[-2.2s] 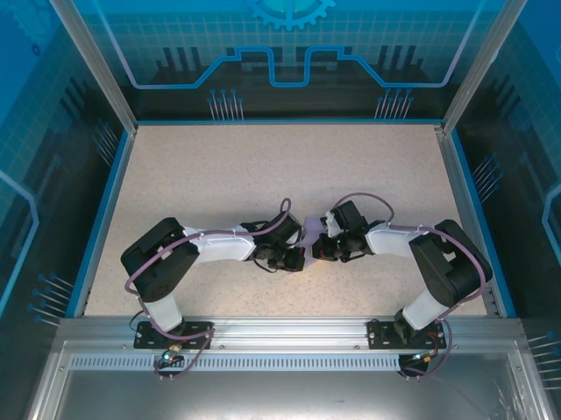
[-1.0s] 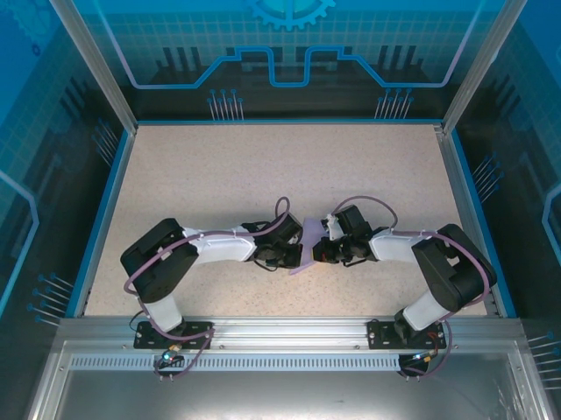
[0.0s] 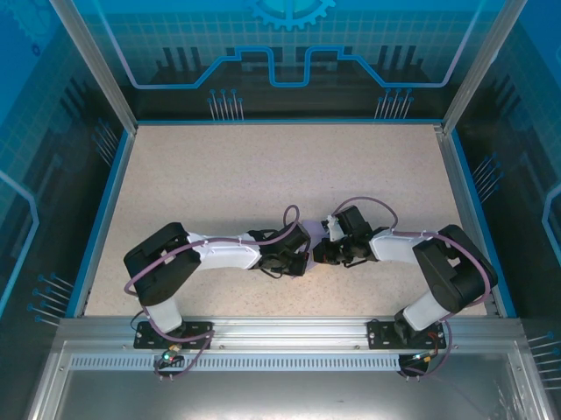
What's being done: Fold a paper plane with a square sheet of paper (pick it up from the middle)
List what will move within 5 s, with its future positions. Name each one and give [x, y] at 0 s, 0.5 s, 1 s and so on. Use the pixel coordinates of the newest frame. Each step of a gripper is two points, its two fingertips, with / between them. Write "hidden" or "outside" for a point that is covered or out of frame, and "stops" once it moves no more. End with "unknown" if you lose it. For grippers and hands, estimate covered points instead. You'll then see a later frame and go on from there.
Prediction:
robot's left gripper: [301, 269]/[301, 269] [301, 270]/[301, 270] [302, 271]/[302, 271] [303, 270]/[303, 271] [303, 273]/[303, 273] [300, 277]/[300, 277] [296, 284]/[296, 284] [291, 285]/[291, 285] [304, 278]/[304, 278] stops
robot's right gripper: [314, 259]/[315, 259] [312, 259]/[316, 259] [318, 265]/[319, 265] [315, 266]/[316, 267] [316, 266]/[317, 266] [315, 266]/[316, 267] [314, 266]/[315, 267] [314, 267]/[315, 267] [314, 267]/[315, 267] [319, 265]/[321, 266] [332, 257]/[334, 258]

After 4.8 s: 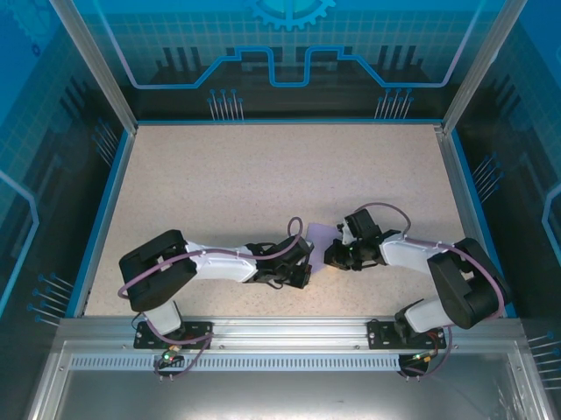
robot's left gripper: [305, 279]/[305, 279] [302, 280]/[302, 280] [302, 279]/[303, 279] [305, 265]/[310, 268] [302, 265]/[304, 266] stops
robot's right gripper: [326, 261]/[328, 262] [337, 254]/[339, 255] [342, 251]/[346, 253] [333, 256]/[339, 259] [329, 257]/[336, 261] [324, 255]/[331, 259] [328, 259]/[336, 264] [325, 258]/[332, 263] [324, 257]/[332, 262] [324, 255]/[328, 258] [325, 256]/[326, 257]

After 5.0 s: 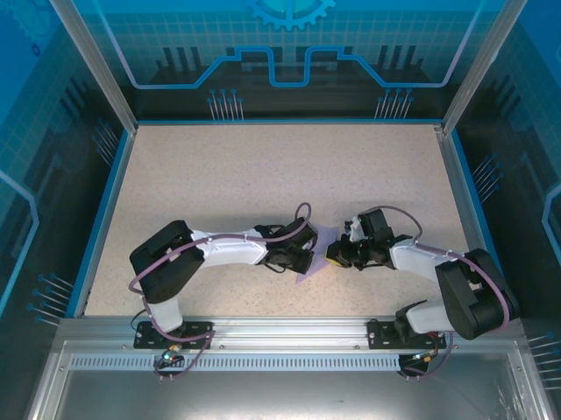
robot's right gripper: [325, 257]/[326, 257] [327, 257]/[327, 257] [327, 259]/[328, 259] [325, 259]/[325, 260] [320, 252]/[320, 253] [316, 247]/[317, 248] [312, 245]/[312, 246] [309, 243]/[310, 244] [313, 248]/[320, 251] [314, 255]/[317, 256] [315, 257]/[318, 258]

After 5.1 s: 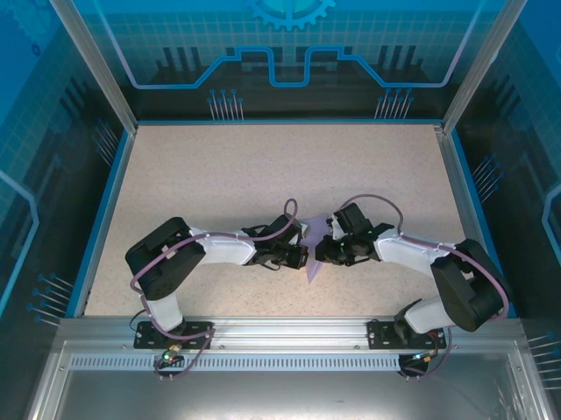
robot's left gripper: [304, 259]/[304, 259] [304, 260]/[304, 260] [304, 260]/[304, 260] [304, 260]/[304, 260] [304, 260]/[304, 260] [304, 260]/[304, 260] [303, 260]/[303, 260] [302, 259]/[302, 259] [294, 255]/[294, 255] [294, 253]/[294, 253] [294, 242]/[301, 241]
robot's right gripper: [317, 257]/[320, 258] [318, 253]/[320, 254] [320, 252]/[323, 253] [321, 251]/[321, 251] [315, 251]/[315, 251] [309, 250]/[309, 250] [306, 251]/[307, 251] [306, 251]/[306, 251] stops

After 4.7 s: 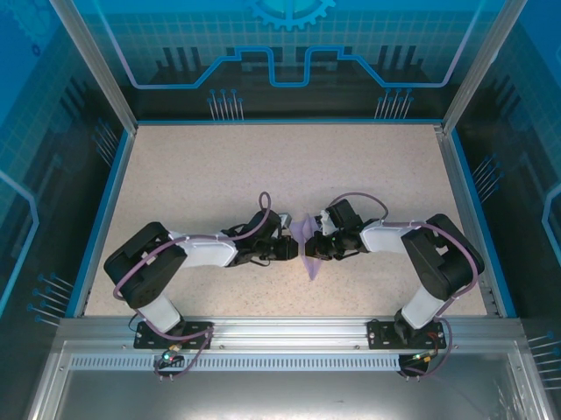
robot's left gripper: [294, 250]/[297, 250] [292, 239]/[301, 238] [293, 241]/[299, 239] [296, 243]/[297, 242] [296, 243]/[296, 243] [296, 242]/[296, 242] [296, 242]/[296, 242] [296, 242]/[296, 242] [297, 241]/[297, 241] [294, 242]/[296, 241] [289, 240]/[297, 238]
robot's right gripper: [305, 254]/[307, 254] [302, 254]/[306, 255] [301, 254]/[306, 255] [299, 253]/[306, 254] [302, 255]/[310, 257] [308, 259]/[312, 260] [308, 264]/[311, 265] [305, 266]/[309, 266] stops

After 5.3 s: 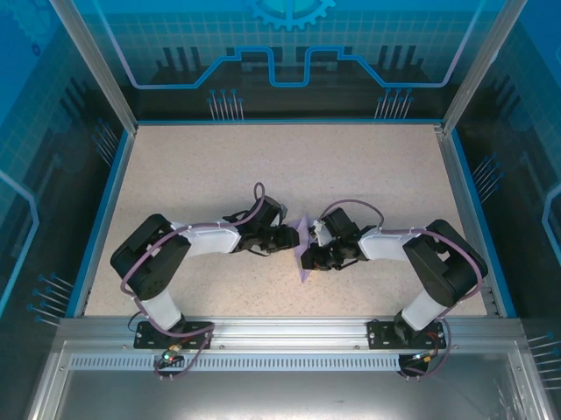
robot's left gripper: [290, 244]/[297, 243] [292, 248]/[292, 248] [292, 248]/[292, 248] [292, 248]/[292, 248] [292, 248]/[292, 248] [292, 248]/[292, 248] [291, 248]/[294, 247] [294, 263]/[305, 262] [296, 267]/[302, 266] stops
robot's right gripper: [302, 266]/[305, 267] [302, 266]/[305, 267] [300, 266]/[305, 267] [303, 258]/[309, 259] [303, 243]/[305, 243] stops

